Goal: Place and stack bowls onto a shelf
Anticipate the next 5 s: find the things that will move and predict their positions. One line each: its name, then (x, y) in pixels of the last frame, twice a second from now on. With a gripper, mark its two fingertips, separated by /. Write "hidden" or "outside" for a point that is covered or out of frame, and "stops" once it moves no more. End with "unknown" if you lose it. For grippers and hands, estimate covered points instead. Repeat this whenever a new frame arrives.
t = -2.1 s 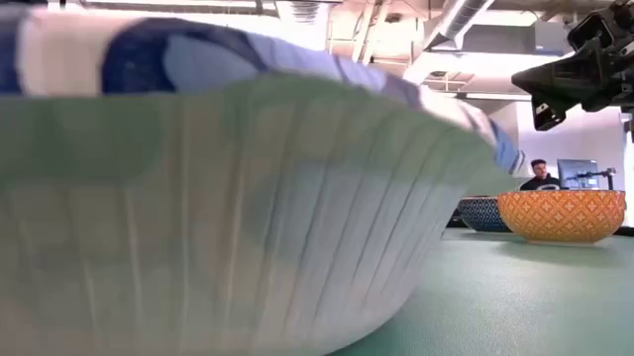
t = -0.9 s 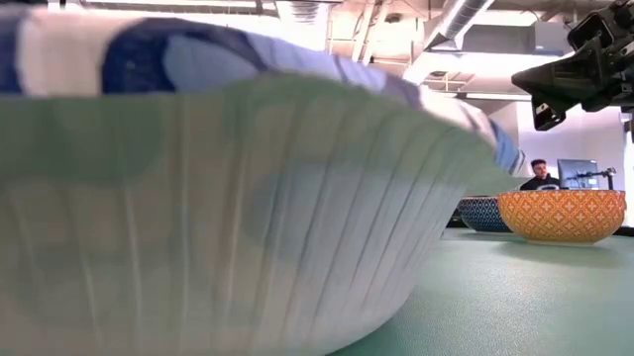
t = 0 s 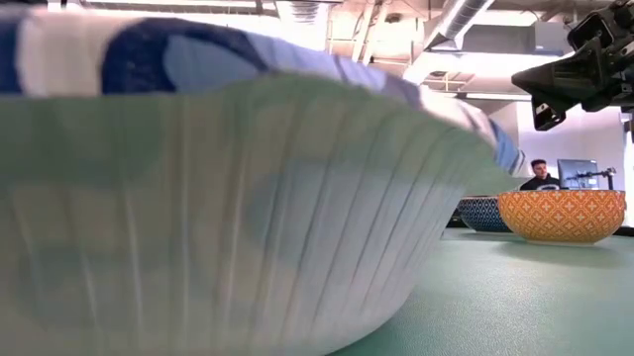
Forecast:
blue patterned bowl with yellow interior: (492, 214) (492, 214) (492, 214) (492, 214) (492, 214) (492, 214) (491, 213) (487, 211) (477, 147) (438, 88) (408, 81)
robot's left gripper: (164, 94)/(164, 94) (172, 103)/(172, 103) (166, 84)/(166, 84) (197, 74)/(197, 74) (232, 45)/(234, 42) (245, 80)/(252, 73) (249, 96)/(256, 90) (252, 92)/(258, 86) (304, 62)/(309, 56) (345, 58)/(351, 53) (343, 59)/(349, 54)
robot's right gripper: (515, 83)/(512, 86) (515, 83)/(512, 86) (505, 59)/(503, 62) (488, 71)/(488, 74) (464, 114)/(466, 116) (501, 166)/(509, 167) (511, 208)/(537, 207) (516, 213)/(518, 213) (510, 150)/(513, 150) (458, 93)/(460, 93) (413, 95)/(415, 96)

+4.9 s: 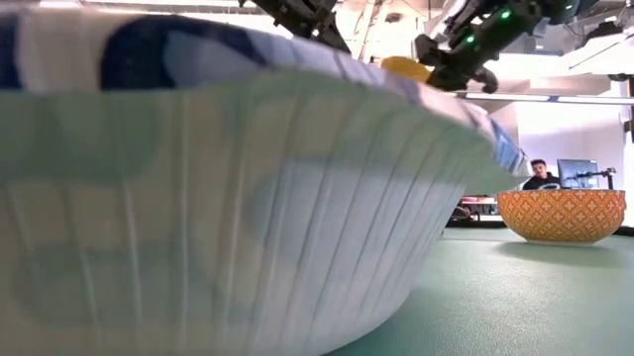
robot's left gripper: (344, 58)/(349, 52) (334, 70)/(340, 65) (330, 75)/(336, 70) (324, 81)/(330, 77) (309, 87)/(314, 83) (283, 94)/(285, 92) (269, 100)/(269, 97) (265, 95)/(265, 90) (278, 88)/(278, 82) (333, 51)/(333, 40) (326, 62)/(330, 57)
robot's right gripper: (421, 93)/(422, 94) (384, 92)/(386, 92) (382, 126)/(384, 127) (384, 136)/(387, 136) (384, 102)/(402, 110) (396, 97)/(418, 108) (326, 182)/(353, 194) (335, 211)/(348, 217) (375, 154)/(379, 155) (379, 108)/(382, 109) (361, 62)/(363, 63)

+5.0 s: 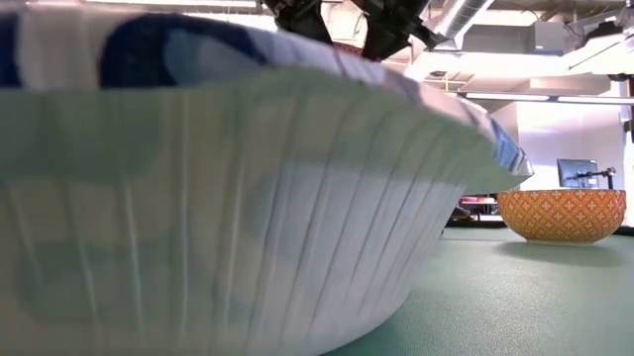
orange patterned bowl: (562, 217) (562, 217) (562, 217) (562, 217) (562, 217) (562, 217) (562, 217) (562, 217) (562, 217) (562, 217) (537, 188)
grey patterned bowl with red rim: (345, 65) (349, 55) (355, 53) hidden hidden hidden hidden hidden hidden hidden hidden
robot's left gripper: (326, 62)/(330, 57) (337, 55)/(337, 55) (345, 83)/(345, 83) (354, 107)/(354, 107) (355, 115)/(359, 113) (350, 97)/(359, 92) (368, 99)/(376, 95) (364, 117)/(371, 114) (394, 83)/(401, 78) (400, 82)/(408, 78) (380, 51)/(388, 46)
robot's right gripper: (361, 62)/(363, 63) (370, 27)/(380, 33) (420, 12)/(437, 18) (430, 12)/(447, 21) (446, 43)/(464, 48) (508, 108)/(528, 112) (520, 121)/(540, 125) (514, 121)/(535, 125) (539, 143)/(560, 143) (560, 186)/(581, 186) (579, 221)/(591, 220)

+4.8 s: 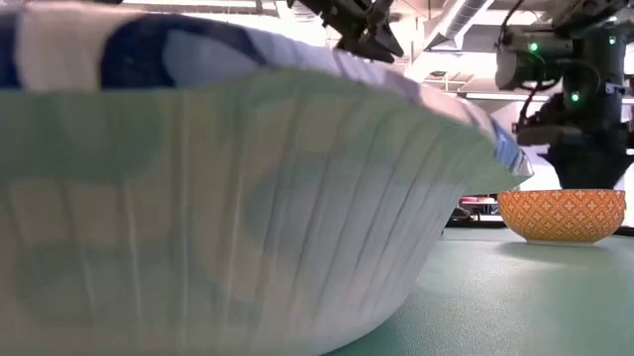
orange patterned bowl: (562, 217) (499, 145) (437, 74) (377, 67) hidden hidden hidden hidden hidden hidden hidden
robot's left gripper: (392, 54)/(400, 49) (354, 83)/(361, 78) (331, 69)/(338, 64) (308, 52)/(314, 48) (294, 59)/(300, 56) (293, 60)/(299, 58) (296, 61)/(302, 59) (310, 68)/(313, 64) (365, 21)/(365, 13) (378, 0)/outside outside
robot's right gripper: (574, 210)/(593, 209) (554, 209)/(556, 209) (452, 90)/(454, 92) (388, 83)/(389, 84) (378, 105)/(380, 106) (378, 106)/(387, 111) (378, 96)/(391, 104) (436, 60)/(451, 69) (532, 85)/(549, 95) outside outside

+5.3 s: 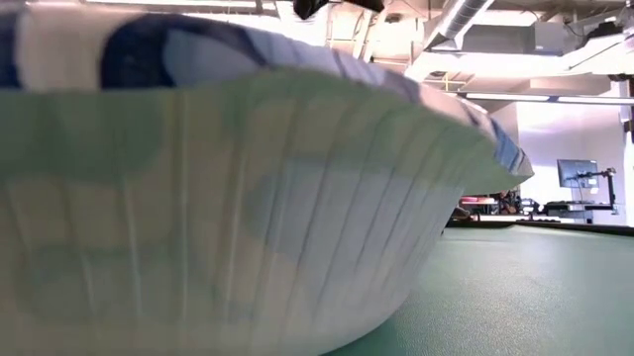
red and white patterned bowl: hidden hidden hidden hidden (521, 70) (496, 58) (506, 44) (482, 87) (469, 59) (449, 64) (405, 35)
robot's left gripper: (384, 2)/outside outside outside outside outside (442, 43)/(459, 25) (440, 49)/(440, 48) (430, 65)/(435, 60) (418, 68)/(431, 54) (410, 76)/(410, 75) (385, 47)/(385, 47)
robot's right gripper: outside outside outside outside (522, 110)/(523, 112) (484, 78)/(485, 80) (487, 52)/(488, 54) (478, 84)/(480, 85) (460, 53)/(461, 54) outside outside

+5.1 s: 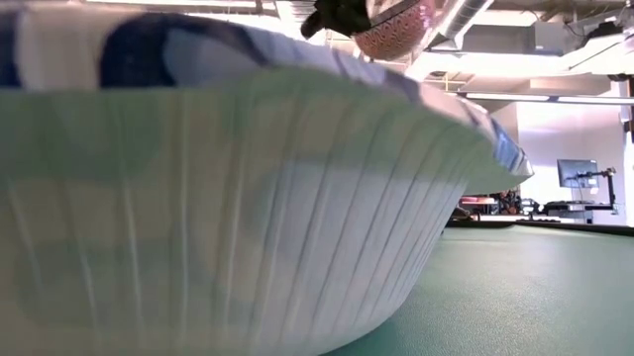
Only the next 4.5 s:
robot's left gripper: (372, 40)/(372, 39) (340, 65)/(341, 65) (347, 81)/(347, 81) (346, 81)/(351, 76) (339, 76)/(346, 70) (331, 97)/(338, 93) (337, 83)/(344, 79) (316, 63)/(321, 58) (316, 91)/(322, 87) (321, 89)/(326, 84)
robot's right gripper: outside outside (426, 2)/(428, 5) (425, 18)/(428, 21) (383, 54)/(386, 56) (377, 85)/(380, 87) (403, 82)/(406, 83) (394, 96)/(397, 98) (390, 97)/(393, 99) (386, 102)/(389, 104)

